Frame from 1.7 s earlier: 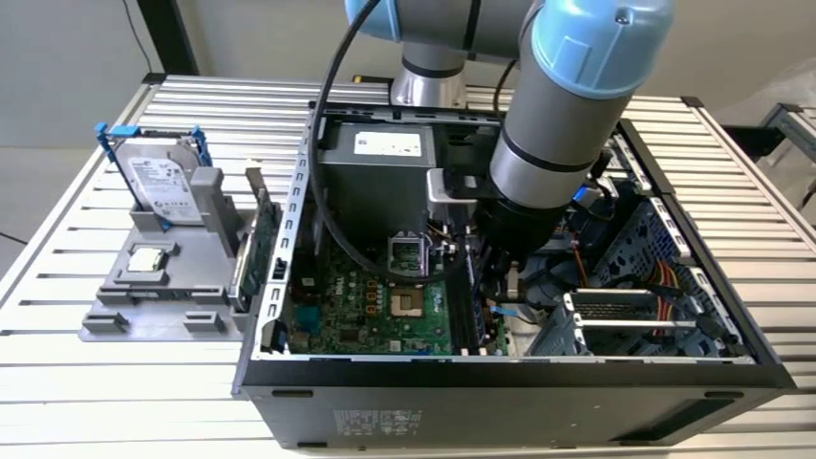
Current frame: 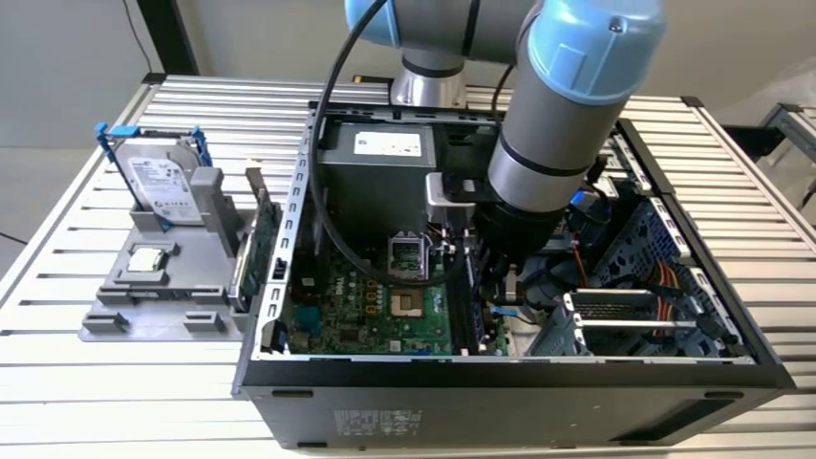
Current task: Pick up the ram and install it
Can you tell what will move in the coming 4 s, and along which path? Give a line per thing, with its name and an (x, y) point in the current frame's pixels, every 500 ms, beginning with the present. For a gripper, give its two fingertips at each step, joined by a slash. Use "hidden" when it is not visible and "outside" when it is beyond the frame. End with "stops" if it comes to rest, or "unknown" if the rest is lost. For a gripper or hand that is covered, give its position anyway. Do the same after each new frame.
gripper: (480, 298)/(480, 298) (480, 298)/(480, 298) (482, 292)/(482, 292) (484, 286)/(484, 286) (486, 281)/(486, 281) (489, 273)/(489, 273) (492, 264)/(492, 264) (495, 257)/(495, 257) (495, 256)/(495, 256)

